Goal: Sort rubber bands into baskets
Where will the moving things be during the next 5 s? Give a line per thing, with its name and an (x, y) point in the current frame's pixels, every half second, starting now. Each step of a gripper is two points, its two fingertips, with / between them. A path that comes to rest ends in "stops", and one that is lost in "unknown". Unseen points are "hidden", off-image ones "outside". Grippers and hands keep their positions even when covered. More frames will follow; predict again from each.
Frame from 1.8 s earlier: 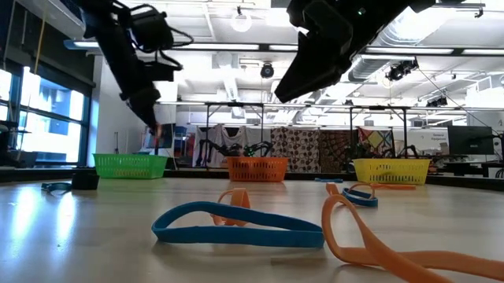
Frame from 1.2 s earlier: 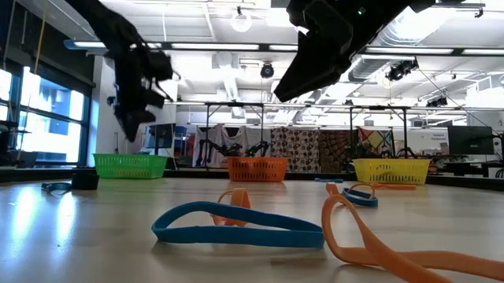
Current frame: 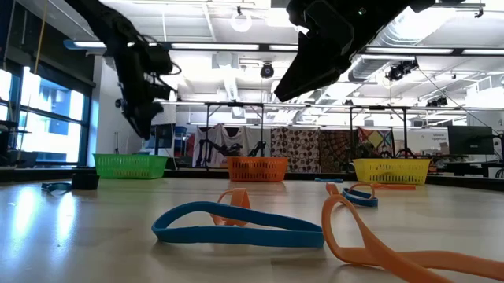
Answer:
blue rubber band: hidden hidden hidden hidden hidden hidden (138, 155) (214, 127) (235, 116) (240, 110) (269, 102)
robot's left gripper: (143, 137)/(147, 139) (156, 89)/(153, 86) (74, 46)/(63, 37) outside outside outside (105, 147)/(105, 147) (223, 117)/(223, 117) (232, 108)/(232, 108) (230, 97)/(231, 95) (239, 89)/(240, 86)
robot's right gripper: (277, 95)/(281, 100) (277, 95)/(281, 100) (276, 93)/(280, 98) (274, 87)/(277, 92) (277, 84)/(278, 89) (278, 85)/(279, 89) (281, 83)/(280, 87) (252, 104)/(259, 109) (237, 106)/(246, 109) (242, 105)/(243, 105) (263, 95)/(263, 95)

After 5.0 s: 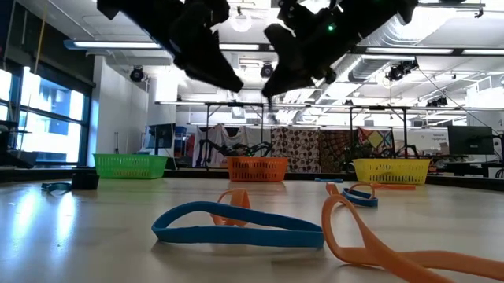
blue rubber band: (269, 102) (329, 101) (373, 125) (396, 156) hidden hidden hidden hidden hidden hidden hidden
orange rubber band: (232, 208) (232, 208) (232, 208) (232, 208) (232, 208) (232, 208) (232, 208) (231, 206) (230, 204) (229, 202) (264, 128)
robot's left gripper: (239, 89)/(240, 86) (263, 60)/(264, 52) (257, 66)/(257, 57) (243, 78)/(242, 69) (240, 81)/(238, 72) (234, 87)/(228, 77) (215, 87)/(209, 76) (216, 89)/(210, 79) (216, 91)/(212, 82) stops
robot's right gripper: (263, 95)/(263, 95) (319, 97)/(319, 97) (365, 120)/(365, 120) (391, 157)/(391, 157) (389, 160)/(394, 159) (346, 135)/(353, 137) (312, 113)/(311, 125) (277, 126)/(261, 143) (246, 189)/(230, 201) (242, 201)/(241, 201) (269, 115)/(269, 115)

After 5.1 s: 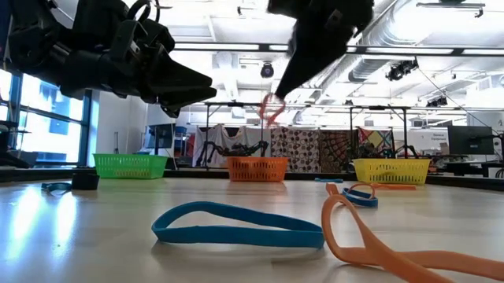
orange rubber band: (272, 109) (274, 88) (254, 82) (251, 75) (251, 79) (241, 90) (214, 108) (180, 129) (146, 150) hidden hidden
robot's left gripper: (216, 93)/(212, 84) (217, 99)/(217, 90) (238, 90)/(242, 82) (243, 83)/(249, 73) (247, 75)/(247, 74) (246, 79)/(246, 79) (197, 107)/(197, 107) (147, 131)/(147, 131) (130, 158)/(131, 159) (137, 147)/(144, 151) (158, 125)/(165, 126)
robot's right gripper: (279, 99)/(279, 99) (278, 74)/(278, 74) (262, 70)/(262, 70) (260, 64)/(260, 64) (259, 63)/(259, 63) (259, 64)/(262, 67) (270, 76)/(273, 77) (271, 79)/(275, 79) (272, 79)/(275, 80) (272, 81)/(277, 81) (276, 93)/(281, 93)

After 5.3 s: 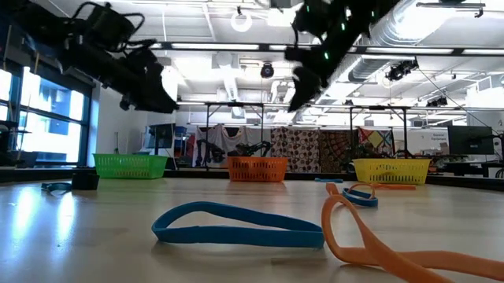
blue rubber band: (328, 180) (328, 180) (328, 180) (327, 175) (339, 166) (372, 161) hidden hidden hidden hidden hidden
robot's left gripper: (173, 112)/(179, 109) (185, 84)/(187, 77) (188, 77)/(189, 69) (188, 77)/(189, 69) (188, 78)/(189, 70) (187, 78)/(189, 70) (188, 78)/(189, 70) (189, 70)/(188, 62) (209, 66)/(208, 61) (220, 64)/(220, 62) (220, 63)/(219, 62)
robot's right gripper: (288, 111)/(293, 110) (317, 156)/(323, 154) (316, 177)/(324, 174) (319, 181)/(321, 180) (324, 142)/(325, 142) (365, 138)/(365, 138) (388, 158)/(390, 157) (362, 133)/(367, 132) (356, 120)/(356, 120) (378, 147)/(381, 147) (386, 189)/(388, 185)

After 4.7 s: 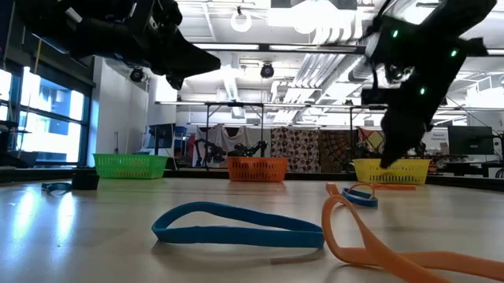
orange rubber band: (392, 186) (392, 186) (392, 186) (390, 186) (386, 186) (366, 186) (358, 186) (358, 186) (358, 186) (347, 182) (307, 152)
robot's left gripper: (220, 65)/(220, 63) (219, 64)/(219, 63) (216, 68)/(216, 67) (217, 68)/(216, 67) (216, 70)/(216, 68) (216, 70)/(216, 69) (216, 70)/(216, 69) (216, 70)/(215, 69) (215, 72)/(215, 71) stops
robot's right gripper: (383, 167)/(385, 164) (382, 189)/(384, 186) (325, 148)/(325, 148) (369, 178)/(374, 176) (367, 186)/(367, 186) (297, 119)/(297, 119) (357, 164)/(358, 161) (361, 174)/(360, 173) (366, 192)/(364, 189) (354, 187)/(354, 187) (304, 146)/(304, 146)

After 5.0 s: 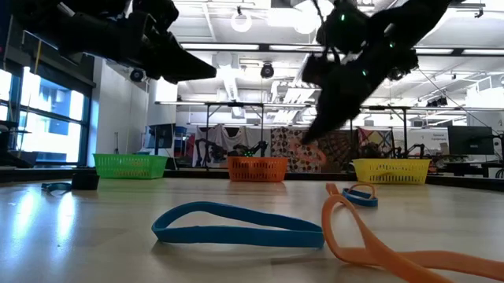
orange rubber band: (307, 152) (272, 106) (270, 93) (267, 83) (224, 102) (182, 121) (139, 140) hidden hidden hidden hidden
robot's left gripper: (216, 74)/(216, 73) (243, 86)/(243, 86) (260, 83)/(261, 86) (260, 79)/(260, 79) (241, 93)/(241, 93) (170, 107)/(170, 107) (138, 133)/(138, 133) (125, 148)/(126, 149) (122, 146)/(127, 150) (146, 126)/(150, 125) (151, 97)/(142, 91)
robot's right gripper: (304, 146)/(304, 146) (273, 94)/(273, 94) (268, 75)/(268, 75) (267, 67)/(267, 67) (268, 78)/(268, 87) (274, 97)/(277, 105) (275, 99)/(277, 106) (277, 102)/(279, 109) (277, 102)/(279, 109) (277, 102)/(279, 109) (285, 107)/(285, 113)

